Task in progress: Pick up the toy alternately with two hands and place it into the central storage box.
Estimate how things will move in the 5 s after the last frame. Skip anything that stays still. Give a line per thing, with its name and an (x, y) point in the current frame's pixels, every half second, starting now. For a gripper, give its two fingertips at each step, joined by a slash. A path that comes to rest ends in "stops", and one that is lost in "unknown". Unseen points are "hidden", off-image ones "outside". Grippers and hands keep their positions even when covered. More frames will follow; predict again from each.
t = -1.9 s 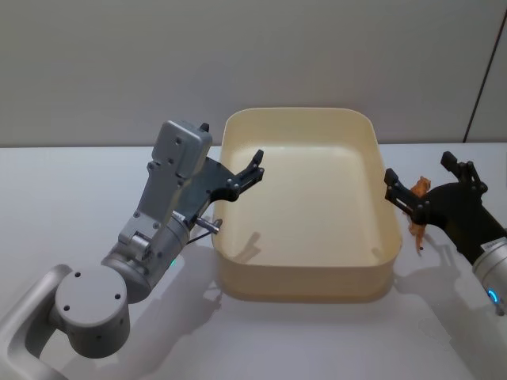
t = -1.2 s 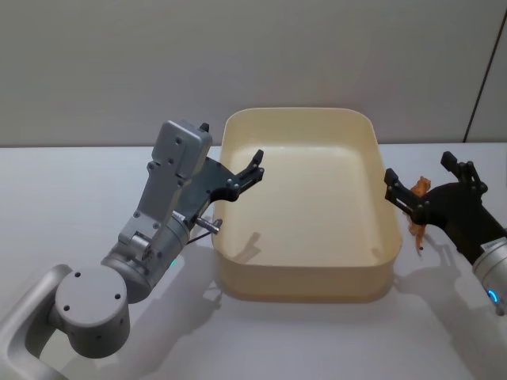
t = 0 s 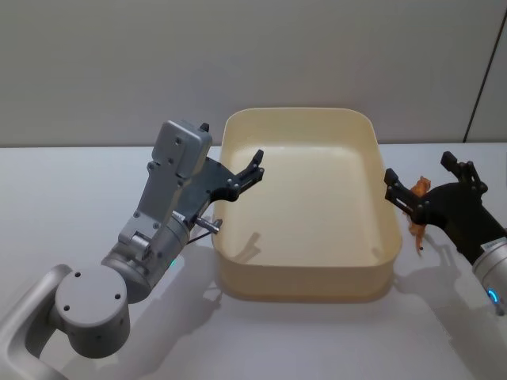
black panther toy: hidden hidden (465, 221) (465, 221) (465, 221) (463, 220) (462, 219) (474, 207) (489, 192) (465, 169) (388, 171)
right gripper: (390, 172)/(447, 155) (390, 172)/(447, 155) (406, 177)/(464, 162) (431, 196)/(488, 186) (450, 213)/(504, 205) (448, 215)/(491, 208) (445, 217)/(479, 211) (460, 208)/(487, 203) (478, 198)/(501, 192) (455, 180)/(478, 173) (378, 172)/(404, 162)

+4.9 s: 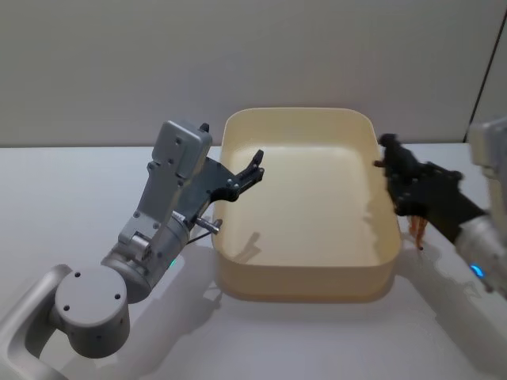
black panther toy: (401, 162) (336, 205) (318, 220) stops
orange tiger toy: (417, 211) (417, 211) (417, 211) (417, 211) (417, 211) (417, 211) (420, 208) (424, 201) (428, 195) (441, 170) (420, 151)
right gripper: (394, 175)/(417, 166) (317, 161)/(352, 146) (349, 160)/(398, 142) (413, 179)/(467, 165) (411, 191)/(464, 177) (410, 204)/(462, 189) (413, 207)/(458, 194) (418, 204)/(453, 194) (423, 201)/(447, 194) (436, 178)/(457, 173) (415, 160)/(437, 154)

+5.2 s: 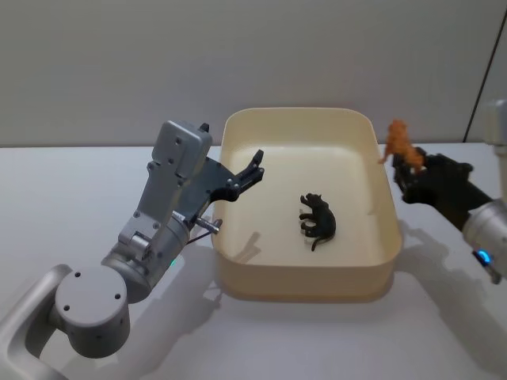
orange tiger toy: (402, 148) (386, 177) (370, 206) (355, 235) stops
tan lioness toy: hidden hidden hidden hidden (179, 205) (179, 205) (179, 205) (179, 205) (179, 205) (179, 194) (179, 175)
left gripper: (205, 126)/(261, 152) (204, 126)/(260, 153) (204, 127)/(259, 153) (203, 127)/(258, 154) (168, 143)/(227, 164) (137, 165)/(197, 181) (137, 179)/(194, 193) (146, 185)/(199, 197) (156, 192)/(203, 200) (162, 185)/(202, 192) (166, 170)/(196, 176)
right gripper: (397, 158)/(418, 150) (379, 159)/(410, 148) (361, 160)/(402, 146) (344, 161)/(394, 143) (352, 159)/(403, 142) stops

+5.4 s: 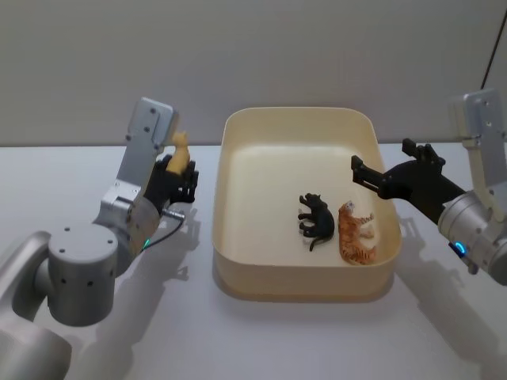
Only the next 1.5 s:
tan lioness toy: (178, 160) (211, 131) (255, 145) (269, 201)
left gripper: (169, 158)/(192, 163) (201, 128)/(224, 137) (245, 129)/(270, 141) (259, 131)/(297, 151)

